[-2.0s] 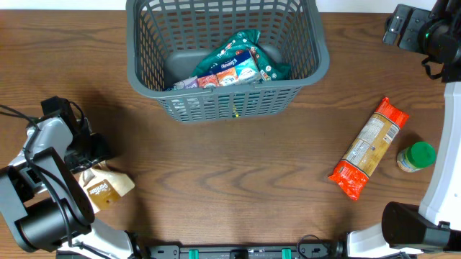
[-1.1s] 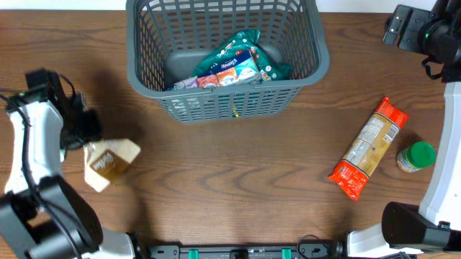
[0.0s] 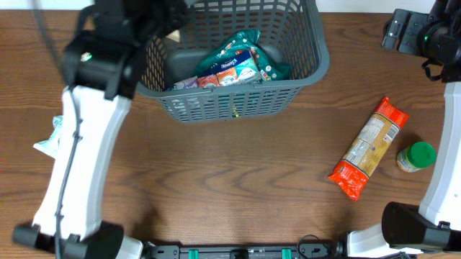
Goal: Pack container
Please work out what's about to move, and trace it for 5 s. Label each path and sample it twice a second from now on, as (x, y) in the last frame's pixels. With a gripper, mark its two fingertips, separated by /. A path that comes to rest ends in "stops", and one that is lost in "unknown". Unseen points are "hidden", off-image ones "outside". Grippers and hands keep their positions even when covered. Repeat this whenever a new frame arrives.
beige and brown snack pouch: (160, 30) (196, 55) (200, 62) (199, 59) stops
light teal wipes packet: (59, 138) (59, 138) (59, 138) (59, 138) (59, 138) (59, 138) (59, 138) (59, 138) (62, 131) (66, 118) (111, 67)
robot's left gripper: outside (218, 26)/(219, 30) (214, 44)/(217, 55) outside/(201, 37) (43, 21)/(89, 46) (12, 82)/(54, 96) (36, 121)/(69, 129) (44, 133)/(76, 141) (54, 137)/(70, 141) (67, 134)/(70, 134) (69, 18)/(72, 19)

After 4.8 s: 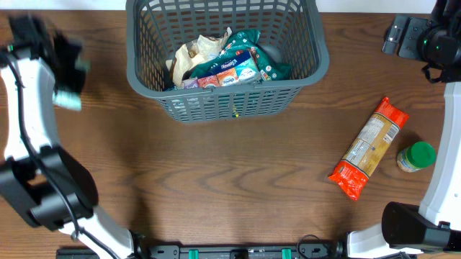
light teal wipes packet: (69, 87) (173, 36) (212, 38) (211, 57) stops
orange spaghetti pack: (369, 147) (369, 147) (369, 147) (369, 147) (369, 147) (369, 147) (369, 147) (369, 147) (369, 147) (368, 145) (370, 137)
robot's left gripper: (69, 73)/(71, 73) outside/(166, 1) (205, 33)/(205, 35) (201, 32)/(209, 57) outside/(148, 23) (22, 62)/(73, 55) (50, 84)/(93, 77) (57, 91)/(98, 84) stops
robot's right gripper: (397, 34)/(447, 44) (397, 33)/(448, 43) (397, 33)/(448, 42) (397, 33)/(448, 42) (403, 19)/(455, 29) (447, 77)/outside (399, 107)/(434, 136) (361, 129)/(389, 154) (350, 138)/(376, 161) (354, 140)/(374, 156) (366, 144)/(367, 144)

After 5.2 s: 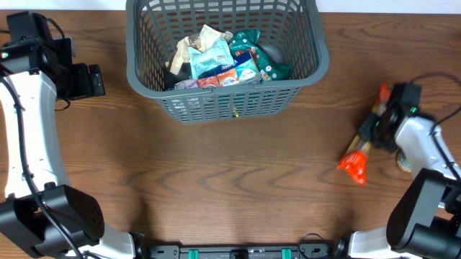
orange spaghetti pack: (372, 133) (379, 32) (297, 24) (247, 52) (225, 78) (223, 99) stops
robot's right gripper: (369, 131)/(370, 131) (366, 18)/(367, 17) (271, 19)/(272, 18) (233, 55)/(233, 54) (232, 77)/(236, 53) outside (412, 68)/(456, 90) (447, 118)/outside (416, 138)/(443, 168) (402, 145)/(426, 172) (400, 154)/(415, 171)

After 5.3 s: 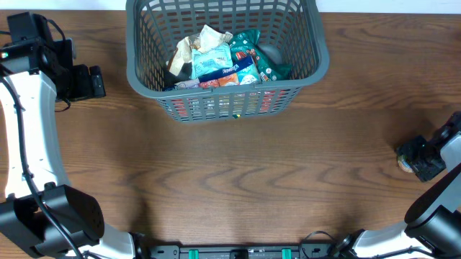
jar with green lid: (413, 158) (413, 158) (424, 105) (360, 51) (283, 17) (266, 43) (266, 50) (266, 57) stops
robot's left gripper: (59, 96)/(100, 89) (59, 96)/(100, 89) (59, 96)/(100, 89) (59, 96)/(100, 89) (61, 96)/(101, 89) (61, 96)/(101, 88) (61, 96)/(101, 88) (61, 96)/(101, 88) (61, 96)/(102, 88) (57, 82)/(98, 76) (58, 59)/(102, 60)
robot's right gripper: (401, 154)/(415, 171) (401, 154)/(415, 170) (410, 110)/(429, 124) (338, 31)/(366, 21) (278, 31)/(298, 11) (263, 57)/(276, 38) (261, 71)/(272, 55) (264, 70)/(277, 53) (263, 26)/outside outside outside

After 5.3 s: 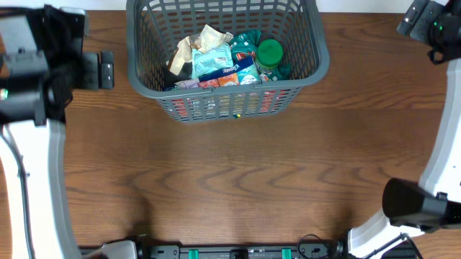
robot's left gripper: (58, 57)/(107, 62) (66, 100)/(115, 104) (70, 110)/(119, 114) (76, 109)/(122, 113) stops
robot's right gripper: (418, 21)/outside (425, 47)/outside (358, 91)/(404, 98) (356, 93)/(401, 99) (364, 95)/(411, 100) (367, 93)/(415, 100) (350, 138)/(393, 145) (333, 144)/(372, 148) stops

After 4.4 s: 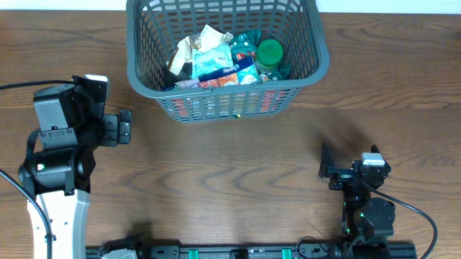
robot's left gripper: (79, 109)/(124, 113) (79, 109)/(124, 113) (79, 109)/(124, 113) (109, 120)/(150, 130) (125, 128)/(165, 140) (127, 137)/(167, 147) (125, 143)/(162, 146) (130, 145)/(166, 148) (130, 144)/(167, 148) (126, 144)/(165, 149) (124, 144)/(163, 149)

